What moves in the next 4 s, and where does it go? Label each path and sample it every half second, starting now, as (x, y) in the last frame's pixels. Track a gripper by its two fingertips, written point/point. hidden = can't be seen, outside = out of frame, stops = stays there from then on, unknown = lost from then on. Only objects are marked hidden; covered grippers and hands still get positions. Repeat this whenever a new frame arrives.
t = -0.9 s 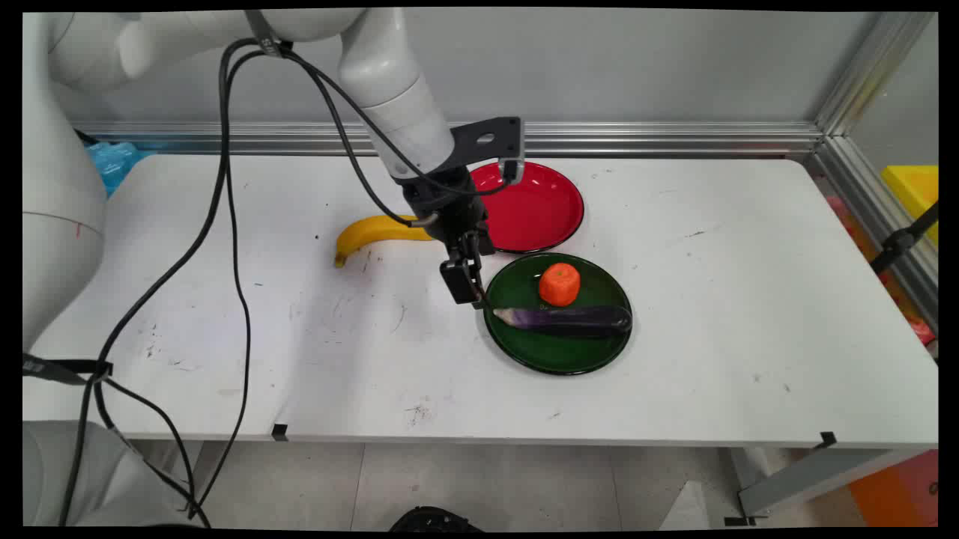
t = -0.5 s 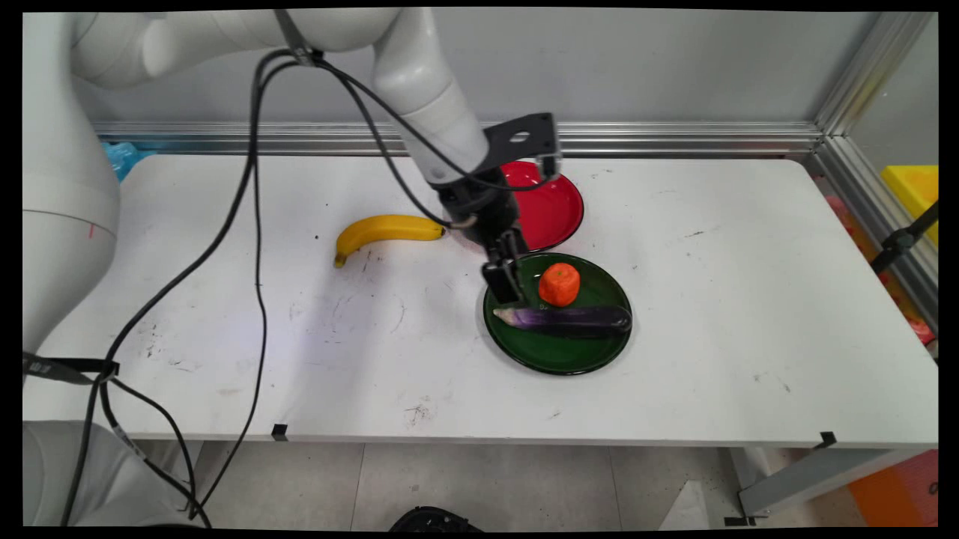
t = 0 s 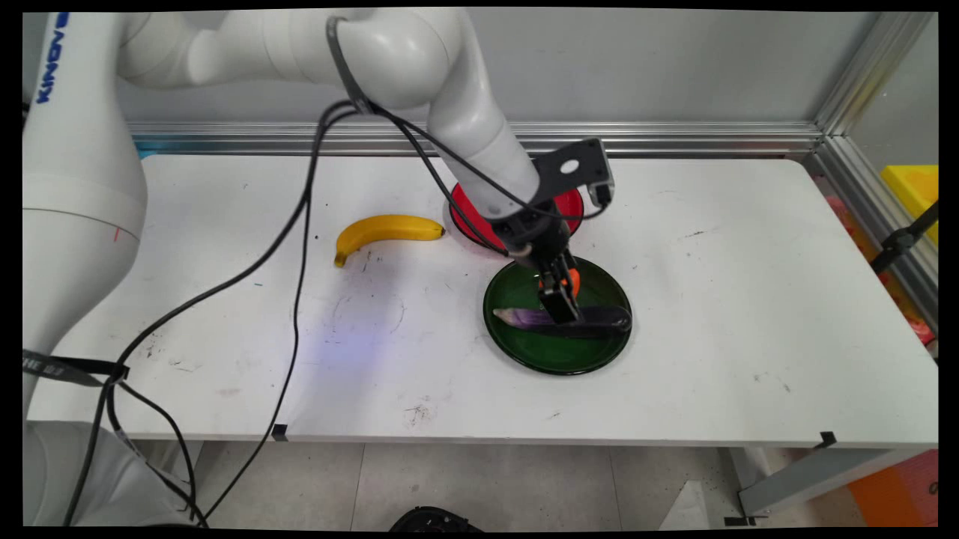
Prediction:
purple eggplant: (563, 320) (563, 320) (563, 320) (573, 313) (584, 277) (569, 227) (544, 194) (524, 194) (515, 204)
robot gripper: (574, 323)/(572, 271) (588, 337)/(585, 290) (586, 339)/(586, 305) (599, 327)/(598, 301) (614, 290)/(611, 266) (595, 236)/(592, 215) (567, 205)/(565, 185) (545, 203)/(543, 184) (536, 213)/(535, 193)

